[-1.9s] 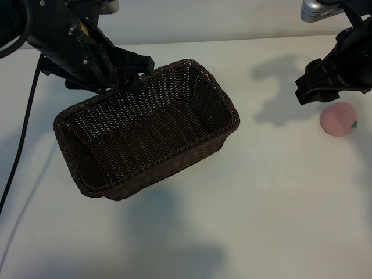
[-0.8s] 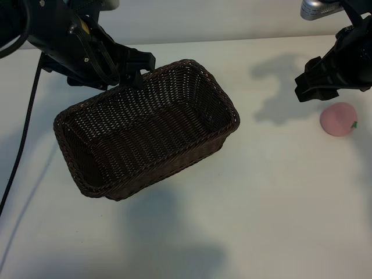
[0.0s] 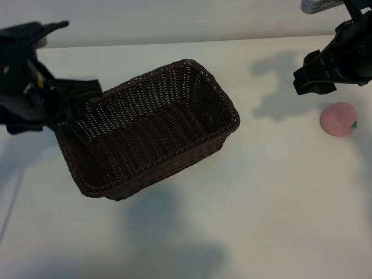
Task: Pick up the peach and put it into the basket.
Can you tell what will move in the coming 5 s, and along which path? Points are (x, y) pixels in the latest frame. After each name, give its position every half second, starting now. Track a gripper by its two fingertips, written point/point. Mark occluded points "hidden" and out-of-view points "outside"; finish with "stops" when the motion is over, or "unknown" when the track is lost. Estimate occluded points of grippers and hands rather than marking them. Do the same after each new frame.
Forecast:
dark brown wicker basket: (146, 129) (146, 129) (146, 129) (146, 129) (146, 129) (148, 129) (154, 127) (162, 123) (169, 109) (176, 95) (181, 102)
robot's left gripper: (43, 121)/(78, 112) (42, 146)/(72, 132) (67, 163)/(94, 150) (73, 167)/(100, 155) (78, 168)/(104, 155) (83, 170)/(103, 160) (85, 158)/(103, 147) (94, 146)/(108, 138) (94, 125)/(106, 116) (104, 107)/(116, 99) (118, 106)/(129, 98)

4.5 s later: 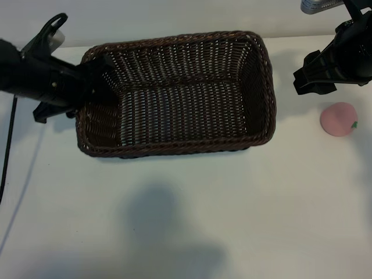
dark brown wicker basket: (177, 95) (181, 103) (185, 111) (188, 116) (190, 118) (191, 122) stops
robot's left gripper: (105, 106)/(116, 98) (118, 107)/(130, 99) (124, 122)/(135, 114) (124, 124)/(136, 116) (125, 124)/(136, 117) (121, 125)/(141, 111) (98, 101)/(122, 91) (42, 67)/(73, 66) outside outside outside

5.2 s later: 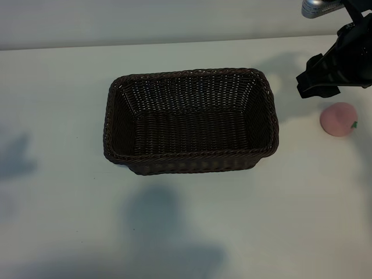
pink peach: (339, 119) (339, 119) (339, 119) (339, 119) (339, 119) (339, 119) (339, 119) (339, 119) (340, 118) (350, 101) (347, 68)
robot's right gripper: (303, 92)/(331, 81) (303, 92)/(331, 81) (303, 91)/(331, 81) (303, 90)/(331, 80) (308, 90)/(336, 78) (325, 86)/(356, 76) (347, 98)/outside (332, 114)/(358, 112) (339, 121)/(346, 120) (355, 94)/(357, 94) (359, 64)/(361, 64)

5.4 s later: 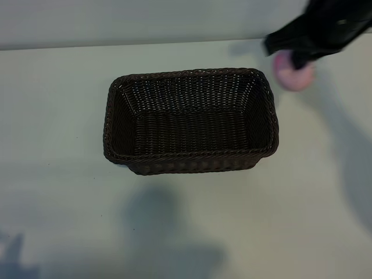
pink peach: (294, 70) (229, 95) (212, 115) (210, 122) (210, 132) stops
robot's right gripper: (294, 63)/(296, 63) (223, 89)/(226, 88) (211, 112)/(213, 111) (203, 122)/(217, 116) (195, 112)/(219, 101) (235, 35)/(262, 26) (347, 7)/outside outside outside outside outside

